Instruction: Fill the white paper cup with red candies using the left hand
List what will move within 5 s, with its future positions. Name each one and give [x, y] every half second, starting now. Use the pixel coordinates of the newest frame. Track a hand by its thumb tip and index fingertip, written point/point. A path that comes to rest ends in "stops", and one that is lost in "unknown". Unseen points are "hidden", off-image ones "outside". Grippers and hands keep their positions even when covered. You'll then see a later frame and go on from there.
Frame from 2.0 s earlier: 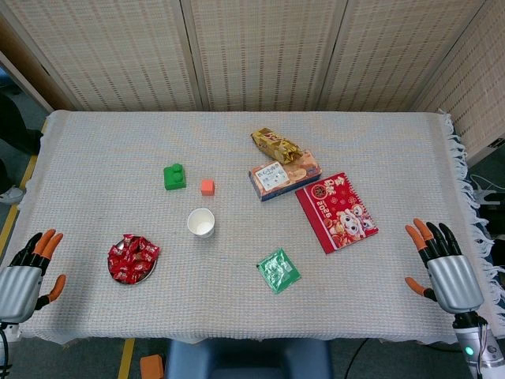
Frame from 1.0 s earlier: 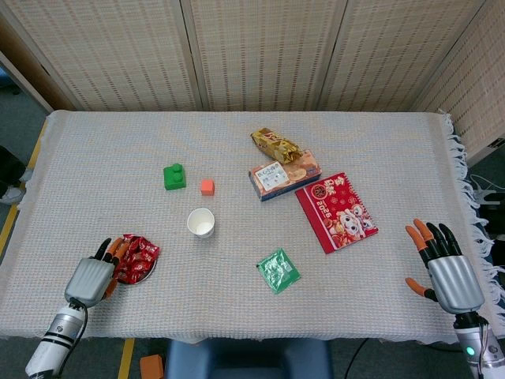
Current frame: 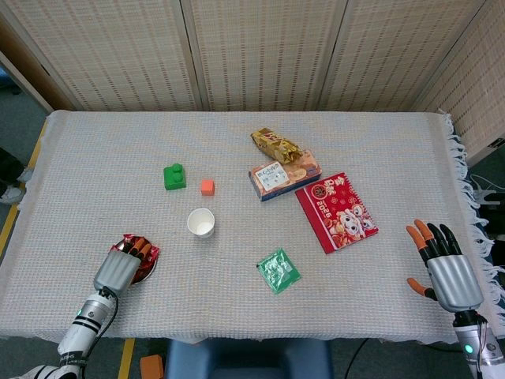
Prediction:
red wrapped candy: [150, 252] [144, 257] [142, 256] [142, 248] [152, 231] [184, 222] [202, 225] stops
red wrapped candy: [140, 271] [140, 277] [142, 284] [141, 285] [141, 285] [141, 285] hidden hidden hidden [141, 285] [141, 285]
left robot hand: [138, 267]/[151, 245] [139, 264]/[146, 252] [139, 261]/[143, 251] [142, 251]/[144, 243] [155, 235]/[156, 223] [185, 220]/[189, 208] [202, 220]/[208, 208] [203, 230]/[211, 211] [173, 258]/[187, 230] [141, 284]/[154, 253] [135, 285]/[148, 255]
right robot hand: [408, 280]/[407, 227] [407, 281]/[406, 228] [406, 282]/[405, 229] [407, 281]/[405, 229] [408, 281]/[406, 228] [415, 279]/[417, 225] [417, 278]/[419, 224] [416, 279]/[419, 226] [413, 283]/[413, 228] [408, 286]/[407, 232] [407, 286]/[405, 233]

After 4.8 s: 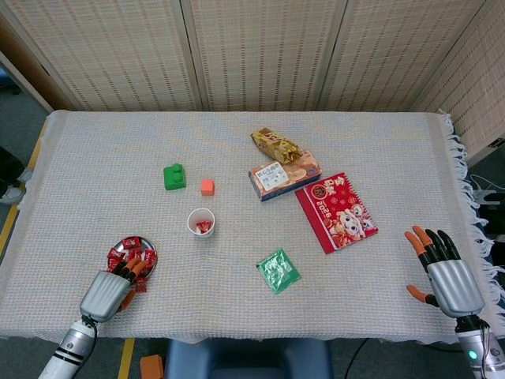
red wrapped candy: [135, 255] hidden [137, 256] [137, 258] [137, 260] [140, 258] [150, 243] [186, 224] [203, 220] stops
red wrapped candy: [150, 257] [150, 257] [149, 259] [147, 263] [148, 266] [151, 273] [153, 277] [153, 277] hidden hidden [153, 277]
left robot hand: [134, 291]/[148, 261] [137, 276]/[149, 246] [137, 271]/[147, 244] [136, 270]/[142, 250] [137, 269]/[140, 253] [139, 266]/[142, 249] [149, 245]/[151, 230] [182, 225]/[186, 211] [199, 221]/[205, 207] [200, 223]/[210, 204] [157, 265]/[168, 241]
right robot hand: [407, 287]/[406, 233] [407, 286]/[405, 232] [408, 285]/[406, 232] [408, 285]/[407, 231] [408, 285]/[407, 231] [408, 286]/[406, 232] [408, 285]/[407, 232] [412, 284]/[412, 230] [415, 282]/[416, 228] [414, 283]/[415, 229] [408, 286]/[407, 232]

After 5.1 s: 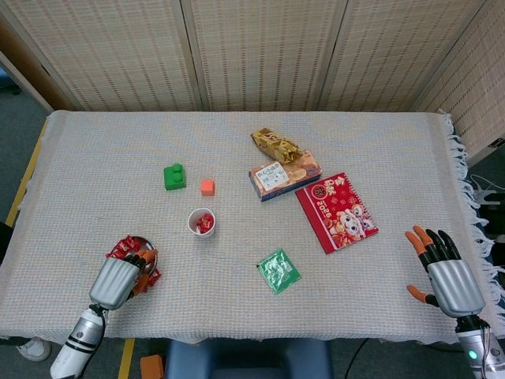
red wrapped candy: hidden [123, 268] [126, 265] [130, 264] [133, 263] [134, 262] [133, 259] [158, 234] [192, 223] [199, 226] [199, 227]
red wrapped candy: [131, 243] [131, 243] [138, 244] [142, 244] [143, 244] [142, 244] [142, 243] hidden [142, 243] stops
left robot hand: [147, 276]/[157, 251] [119, 278]/[130, 247] [121, 272]/[131, 248] [127, 270]/[136, 249] [132, 269]/[138, 253] [135, 267]/[138, 255] [135, 265]/[137, 251] [162, 238]/[164, 224] [195, 228]/[199, 213] [202, 227]/[211, 208] [191, 239]/[203, 214]

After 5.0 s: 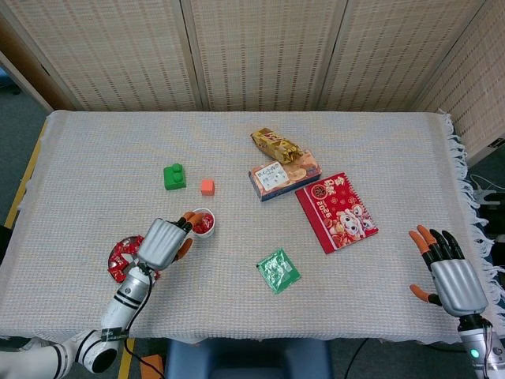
red wrapped candy: [153, 277] hidden hidden hidden hidden hidden hidden hidden hidden [202, 220] [202, 219]
left robot hand: [191, 239]/[203, 214] [160, 283]/[174, 258] [155, 289]/[171, 270] [151, 289]/[163, 274] [147, 291]/[157, 277] [143, 291]/[149, 280] [142, 289]/[146, 280] [156, 277]/[160, 266] [196, 236]/[200, 226] [203, 225]/[212, 208] [198, 230]/[211, 206]
right robot hand: [410, 286]/[410, 232] [403, 291]/[398, 237] [403, 292]/[398, 238] [404, 291]/[400, 238] [403, 292]/[399, 238] [403, 292]/[398, 238] [403, 293]/[398, 239] [403, 292]/[398, 238] [406, 289]/[402, 236] [409, 287]/[406, 233] [409, 288]/[406, 234]

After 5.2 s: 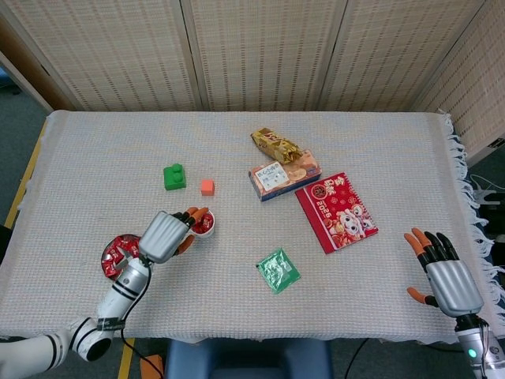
red wrapped candy: hidden [123, 291] [122, 293] [119, 293] [119, 291] [116, 289] [114, 284] [128, 265] [180, 225] [204, 220] [202, 222]
left robot hand: [193, 236]/[208, 209] [130, 288]/[139, 269] [121, 303]/[128, 284] [120, 301]/[126, 282] [122, 295]/[125, 284] [120, 292]/[122, 282] [117, 287]/[120, 277] [131, 270]/[135, 257] [183, 228]/[187, 218] [206, 224]/[211, 213] [203, 228]/[213, 212]
right robot hand: [408, 289]/[405, 235] [402, 294]/[396, 240] [401, 296]/[395, 242] [402, 295]/[396, 242] [402, 295]/[397, 242] [402, 296]/[396, 242] [402, 296]/[396, 241] [402, 294]/[397, 240] [407, 291]/[403, 236] [410, 287]/[408, 233] [410, 288]/[408, 234]

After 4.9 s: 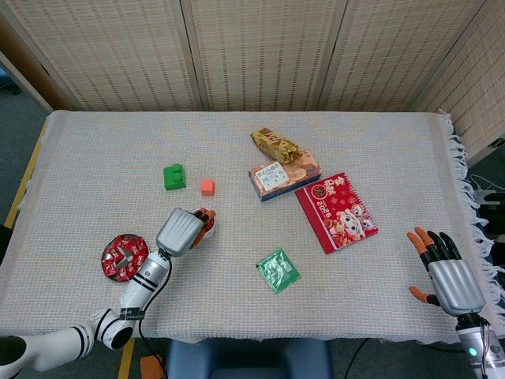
red wrapped candy: [139, 245] [139, 245] [139, 245] [139, 247] [137, 257] [137, 259] [139, 255] [149, 242] [189, 222] [206, 220] [208, 223]
left robot hand: [206, 227]/[215, 213] [192, 233]/[205, 208] [133, 263]/[144, 231] [131, 266]/[142, 238] [129, 269]/[134, 250] [131, 265]/[134, 253] [135, 259]/[137, 246] [147, 244]/[149, 230] [186, 223]/[190, 208] [202, 223]/[208, 208] [212, 222]/[220, 205]

